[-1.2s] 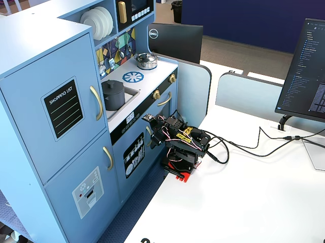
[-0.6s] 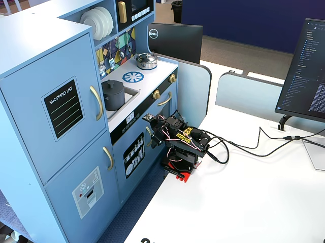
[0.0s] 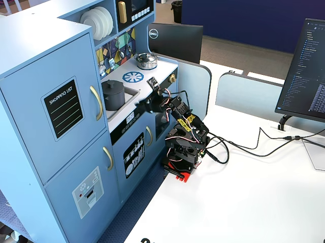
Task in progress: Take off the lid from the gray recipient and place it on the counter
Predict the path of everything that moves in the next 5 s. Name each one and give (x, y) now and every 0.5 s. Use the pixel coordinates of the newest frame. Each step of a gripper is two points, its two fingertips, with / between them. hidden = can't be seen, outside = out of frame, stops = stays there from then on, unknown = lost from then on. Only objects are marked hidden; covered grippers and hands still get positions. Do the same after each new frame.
gray pot lid: (113, 87) (113, 87) (113, 87) (113, 87) (113, 87) (113, 85) (115, 79) (127, 71) (145, 70) (146, 79) (145, 83)
black robot gripper: (135, 111)/(136, 104) (119, 93)/(128, 86) (111, 88)/(121, 81) (107, 89)/(115, 81) (104, 88)/(108, 83) (105, 85)/(107, 82) (110, 78)/(112, 76) (123, 70)/(125, 68) (142, 68)/(145, 66) (142, 76)/(145, 75) (141, 81)/(144, 80)

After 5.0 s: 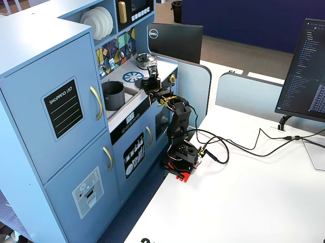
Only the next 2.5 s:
black robot gripper: (141, 82)/(144, 80) (138, 82)/(143, 79) (141, 82)/(148, 78) (144, 106)/(149, 103) (148, 130)/(150, 127) (151, 149)/(151, 147)

